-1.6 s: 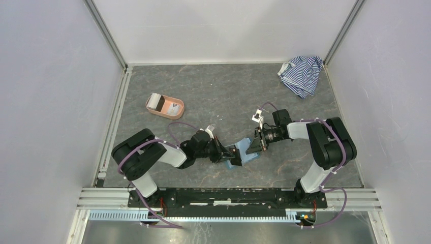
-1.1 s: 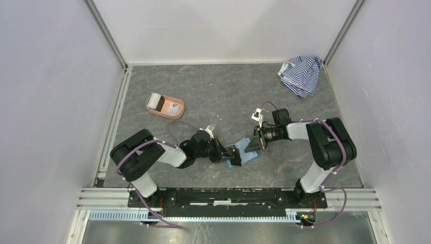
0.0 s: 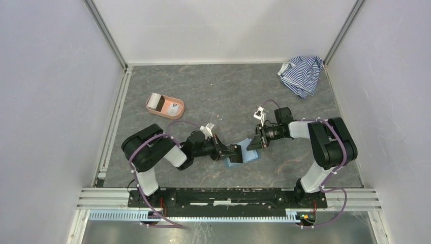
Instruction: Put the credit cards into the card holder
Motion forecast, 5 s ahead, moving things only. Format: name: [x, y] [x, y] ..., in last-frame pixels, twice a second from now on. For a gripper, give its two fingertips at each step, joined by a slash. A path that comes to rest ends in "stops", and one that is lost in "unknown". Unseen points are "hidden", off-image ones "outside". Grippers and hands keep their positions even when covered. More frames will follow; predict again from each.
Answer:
black credit card: [236, 154] [225, 153] [221, 155] [226, 157] [229, 155] [229, 159] [231, 158] [233, 157] [235, 156] stops
robot's left gripper: [235, 153]/[235, 153] [223, 146]/[223, 146] [218, 151]/[218, 151] [225, 157]/[225, 157] [227, 155]/[227, 155] [228, 159]/[228, 159] [231, 158]/[231, 158] [233, 156]/[233, 156] [235, 155]/[235, 155] stops

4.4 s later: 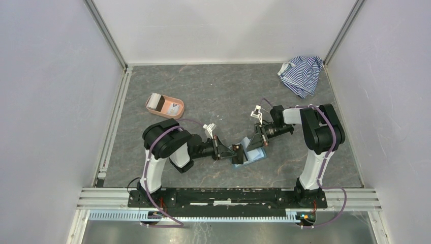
robot's left gripper: [237, 154]/[237, 154] [238, 154]/[238, 154] [239, 154]/[239, 154] [241, 153]/[241, 153] [242, 153]/[242, 153] [244, 153]/[244, 153] stops
robot's right gripper: [246, 149]/[246, 149] [247, 149]/[247, 149] [249, 147]/[250, 146] [249, 146]/[251, 144] [252, 143]/[254, 140] stops

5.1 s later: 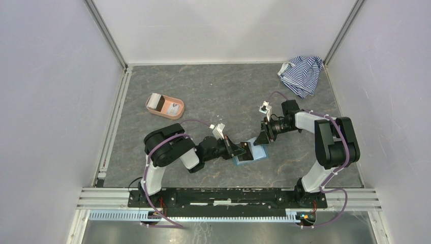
robot's right gripper: [254, 143]/[256, 140] [254, 144]/[256, 141] [254, 144]/[256, 141] [254, 144]/[256, 141] [254, 144]/[256, 141] [254, 143]/[256, 140] [257, 140]/[260, 136] [259, 134]/[262, 129] [251, 147]/[251, 147] [249, 157]/[249, 157] [247, 154]/[247, 154]

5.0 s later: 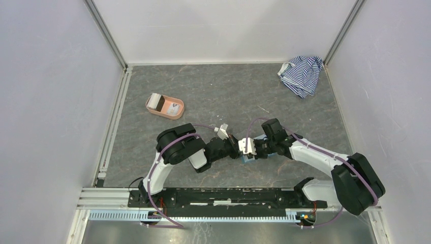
blue card holder: [257, 148] [256, 148] [255, 146] [252, 145] [250, 143] [248, 142] stops
robot's left gripper: [253, 149]/[253, 148] [252, 149]/[252, 149] [252, 149]/[252, 148] [251, 148]/[251, 147] [249, 147]/[250, 146] [248, 147]/[249, 145] [243, 148]/[245, 146] [238, 147]/[239, 146] [231, 152]/[231, 152] stops
robot's right gripper: [247, 154]/[247, 154] [247, 155]/[247, 155] [250, 153]/[250, 153] [252, 150]/[252, 150] [254, 144]/[254, 144] [254, 143]/[254, 143] [255, 132]/[256, 127] [248, 132]/[248, 131] [243, 145]/[243, 144] [241, 147]/[241, 147] [240, 142]/[240, 141]

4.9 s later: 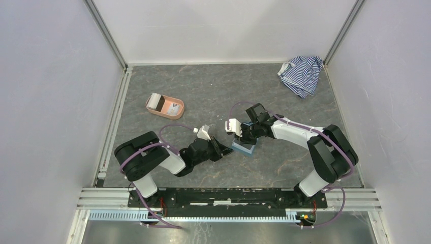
robot's left gripper: [232, 150]/[232, 150] [232, 140]/[233, 140] [237, 134]/[237, 134] [237, 136]/[237, 136] [237, 137]/[237, 137] [237, 137]/[237, 137] [237, 138]/[237, 138] [237, 137]/[237, 137] [237, 137]/[237, 137] [239, 136]/[240, 136] [231, 121]/[235, 121]
robot's right gripper: [240, 142]/[240, 142] [241, 140]/[241, 140] [241, 140]/[241, 140] [241, 139]/[241, 139] [241, 136]/[241, 136] [244, 129]/[244, 129] [241, 138]/[241, 138] [243, 134]/[243, 134] [247, 130]/[247, 130] [253, 125]/[255, 121] [260, 132]/[263, 127]

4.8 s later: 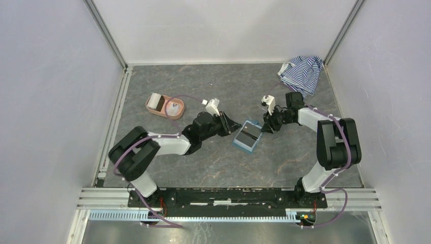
robot's left gripper: [239, 126]/[241, 126] [209, 128]/[219, 126] [212, 131]/[222, 130] [214, 132]/[223, 130] [215, 132]/[223, 131] [215, 133]/[224, 131] [215, 132]/[224, 130] [216, 134]/[224, 132] [227, 144]/[228, 143] [230, 149]/[230, 149] [218, 139]/[218, 139]
robot's right gripper: [261, 130]/[263, 126] [259, 129]/[261, 125] [259, 130]/[261, 127] [258, 131]/[260, 129] [257, 132]/[258, 130] [256, 134]/[256, 132] [247, 145]/[247, 143] [248, 139]/[248, 138] [251, 136]/[251, 136] [249, 143]/[249, 143] [247, 145]/[247, 145]

